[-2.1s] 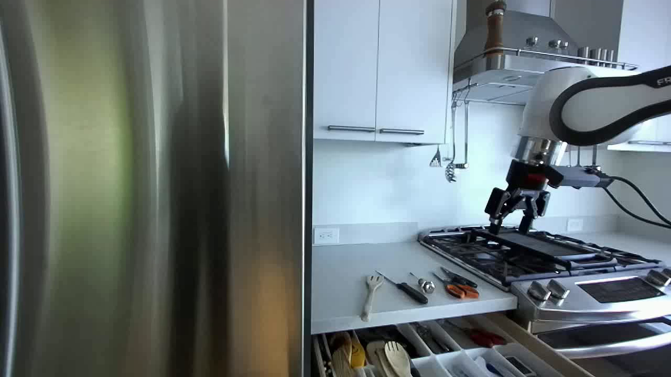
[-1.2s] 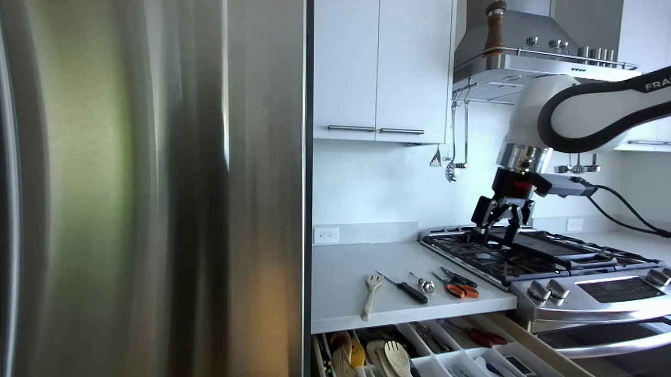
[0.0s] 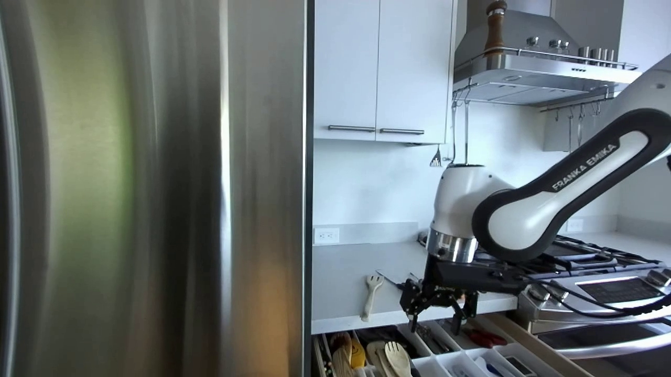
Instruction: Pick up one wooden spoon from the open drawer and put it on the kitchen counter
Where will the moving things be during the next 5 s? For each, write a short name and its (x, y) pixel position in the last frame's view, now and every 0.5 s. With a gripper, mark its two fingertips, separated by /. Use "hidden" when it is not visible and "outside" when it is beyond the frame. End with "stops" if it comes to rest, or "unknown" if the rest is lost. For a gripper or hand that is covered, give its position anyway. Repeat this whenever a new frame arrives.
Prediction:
gripper: (453, 332)/(413, 330) (449, 332)/(410, 329) (447, 335)/(408, 332) (431, 356)/(394, 357) outside outside outside outside outside outside outside

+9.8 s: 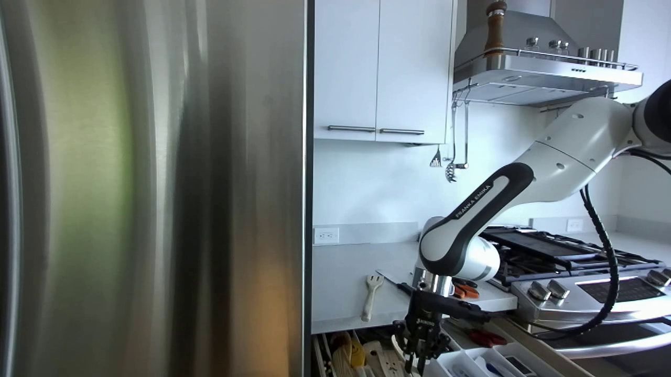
light wooden slotted spoon: (410, 365) (411, 356) (419, 333) (404, 292) (399, 280) (395, 267) (391, 268) (386, 276) (384, 282) (384, 283) (383, 287)
gripper: (419, 375)/(409, 372) (414, 357)/(404, 353) (414, 323)/(404, 319) (406, 287)/(397, 282) (402, 266)/(394, 262) (399, 267)/(391, 263) (397, 268)/(389, 264) (390, 280)/(383, 276) (389, 285)/(382, 282) (387, 287)/(380, 284) (387, 291)/(378, 287)

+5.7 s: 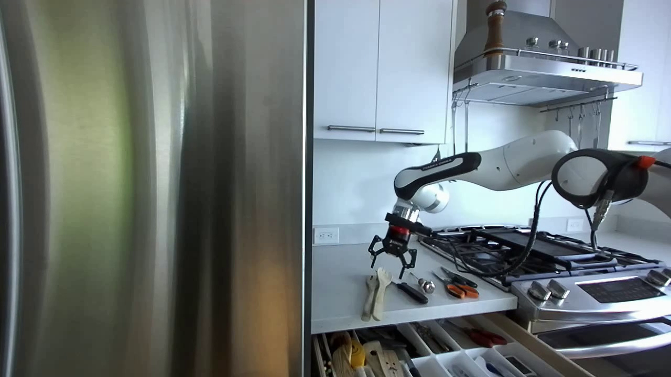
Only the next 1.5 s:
gripper: (400, 280)/(374, 270) (426, 273)/(397, 270) (433, 266)/(408, 263) (470, 274)/(450, 275)

